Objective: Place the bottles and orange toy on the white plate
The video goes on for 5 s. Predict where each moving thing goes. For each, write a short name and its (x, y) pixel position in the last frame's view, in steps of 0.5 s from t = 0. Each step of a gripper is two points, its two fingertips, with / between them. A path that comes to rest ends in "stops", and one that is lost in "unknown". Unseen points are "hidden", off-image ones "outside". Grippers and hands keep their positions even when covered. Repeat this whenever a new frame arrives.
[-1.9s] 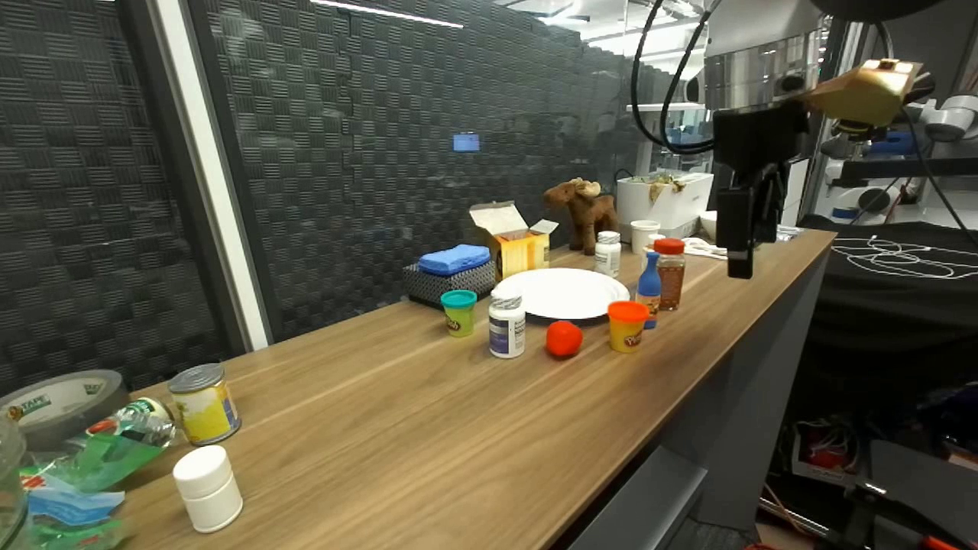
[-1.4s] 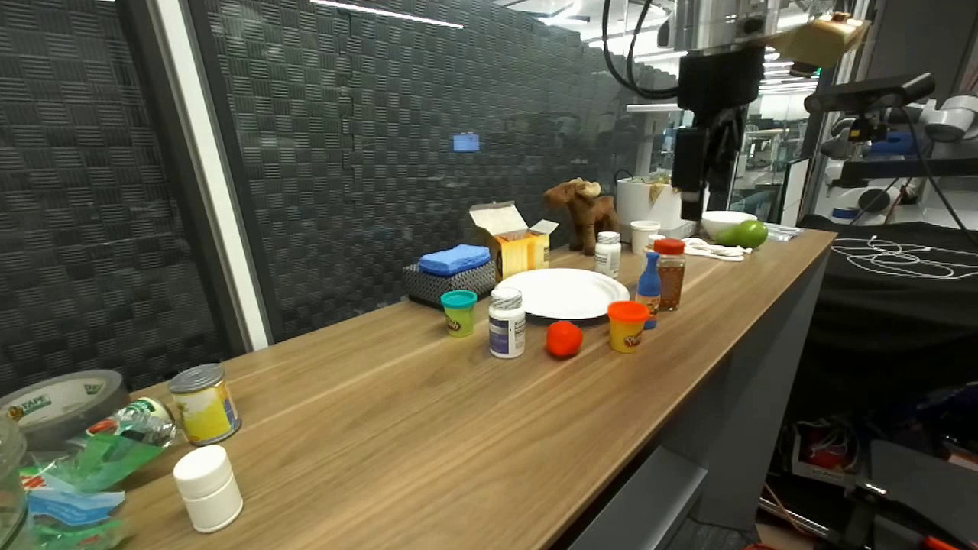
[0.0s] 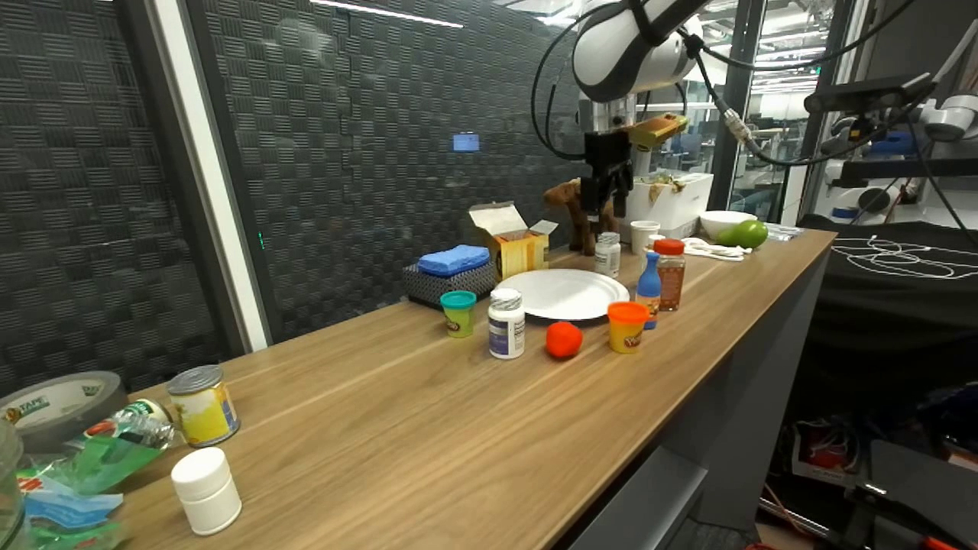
white pill bottle: (608, 255) (604, 249) (600, 244) (584, 243) (554, 257) (543, 270) stops
gripper: (620, 218)/(599, 234) (616, 239)/(599, 253) (620, 234)/(610, 243) (588, 222)/(578, 231) (559, 244)/(549, 254) (547, 252)/(534, 260) (544, 250)/(531, 257) (551, 226)/(525, 241) (631, 197)/(602, 209) (687, 222)/(655, 233) (677, 236)/(644, 247)

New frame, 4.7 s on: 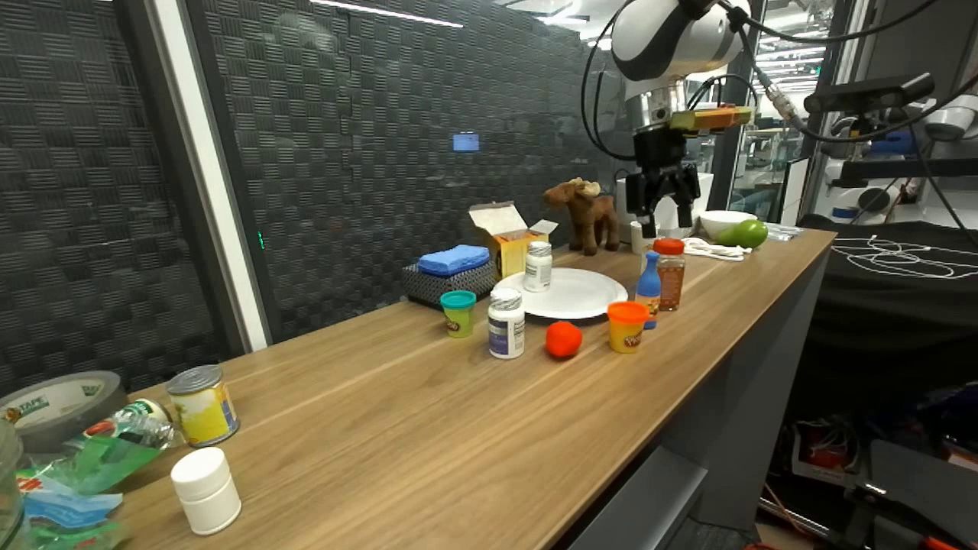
tall white pill bottle: (653, 260) (653, 260) (648, 258) (622, 255) (591, 252) (572, 258) stops
gripper: (686, 229)/(653, 239) (675, 240)/(642, 250) (666, 244)/(651, 248) (653, 217)/(641, 220) (604, 216)/(592, 219) (584, 240)/(573, 244) (581, 237)/(565, 243) (613, 203)/(577, 212) (672, 217)/(632, 225) (689, 239)/(643, 249) (689, 251)/(655, 258)

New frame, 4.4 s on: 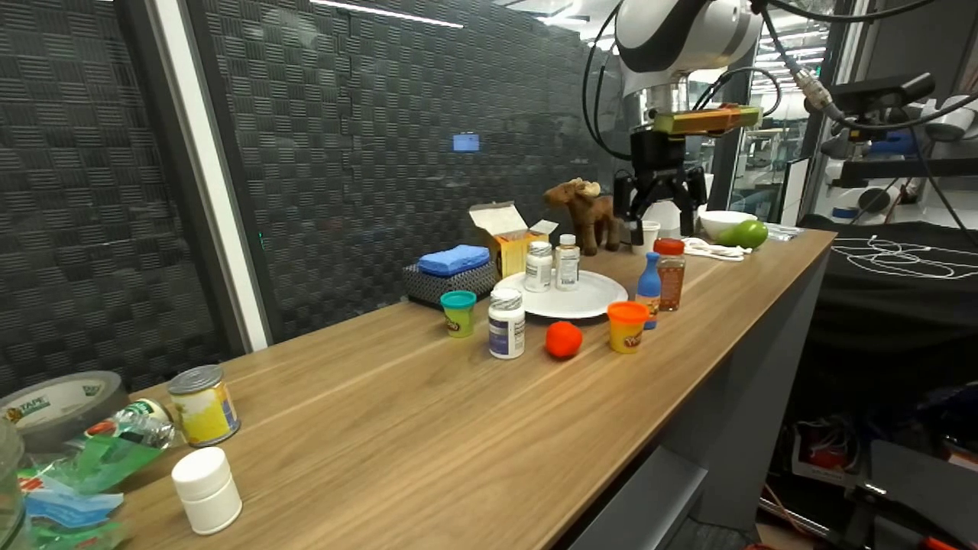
spice jar with red lid: (666, 275) (669, 271) (671, 266) (652, 257) (617, 245) (601, 255) (592, 265) (585, 269) (576, 270) (568, 269) (564, 269)
gripper: (686, 236)/(641, 246) (690, 248)/(651, 256) (688, 252)/(662, 257) (677, 222)/(650, 225) (634, 216)/(608, 220) (615, 236)/(590, 241) (606, 245)/(583, 250) (600, 245)/(577, 251) (591, 250)/(568, 256) (582, 246)/(559, 251) (577, 249)/(555, 254)

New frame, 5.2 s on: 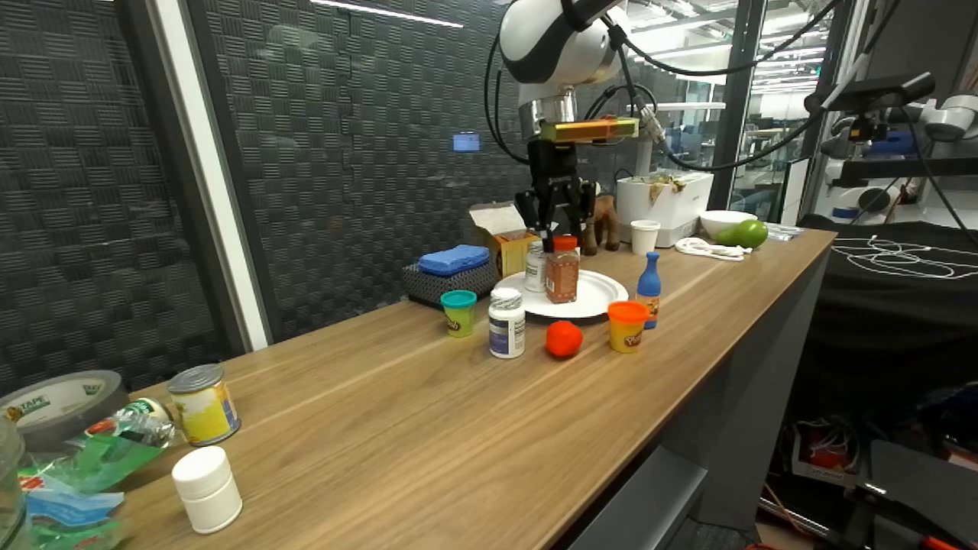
blue toy bottle: (648, 292) (648, 292) (648, 292) (648, 292) (648, 292) (648, 292) (648, 292) (645, 290) (632, 271) (619, 251) (602, 252)
gripper: (578, 247)/(552, 253) (586, 226)/(546, 235) (634, 229)/(592, 238) (662, 243)/(620, 253) (677, 246)/(631, 254) (683, 254)/(636, 261) (673, 265)/(647, 269) (661, 269)/(651, 271) (663, 247)/(653, 249) (639, 223)/(630, 225) (615, 231)/(606, 233)

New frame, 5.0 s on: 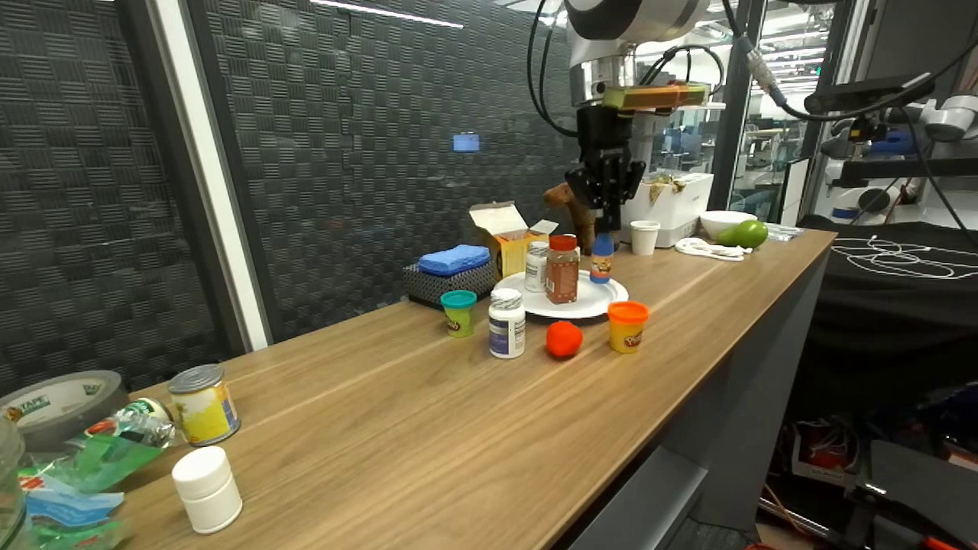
gripper: (615, 231)/(606, 233) (608, 241)/(599, 243) (605, 244)/(596, 246) (602, 247)/(592, 249) (610, 238)/(577, 243) (612, 217)/(567, 222) (615, 211)/(564, 216) (651, 248)/(596, 260) (657, 272)/(600, 285) (656, 290)/(598, 300) (665, 305)/(609, 318)

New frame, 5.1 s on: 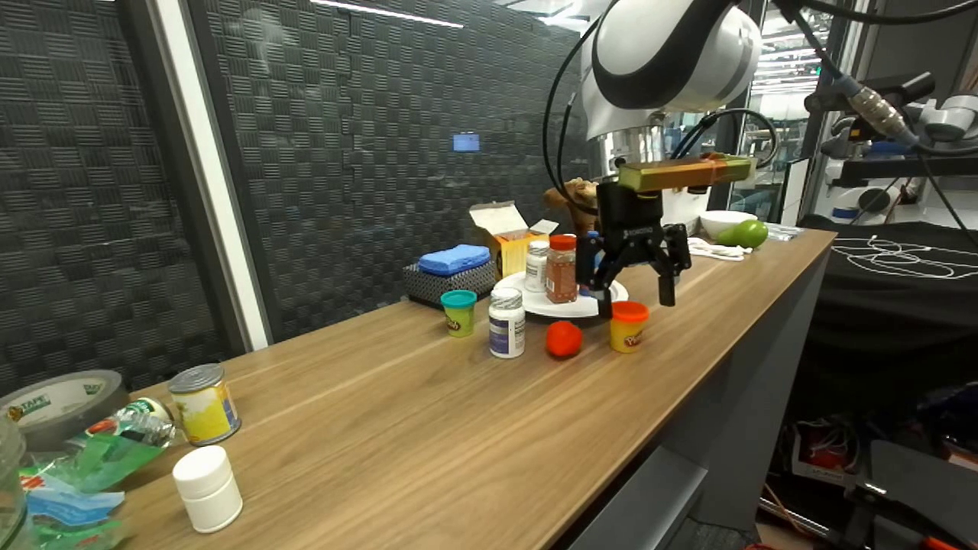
orange Play-Doh tub: (627, 327) (626, 327) (622, 328) (618, 318) (617, 295) (607, 279) (598, 281) stops
gripper: (666, 307)/(610, 319) (659, 311)/(605, 326) (646, 325)/(616, 334) (642, 320)/(614, 329) (645, 295)/(616, 303) (628, 277)/(599, 282) (617, 282)/(589, 287) (615, 287)/(587, 292) (625, 277)/(575, 286) (643, 261)/(591, 273) (651, 242)/(595, 260)

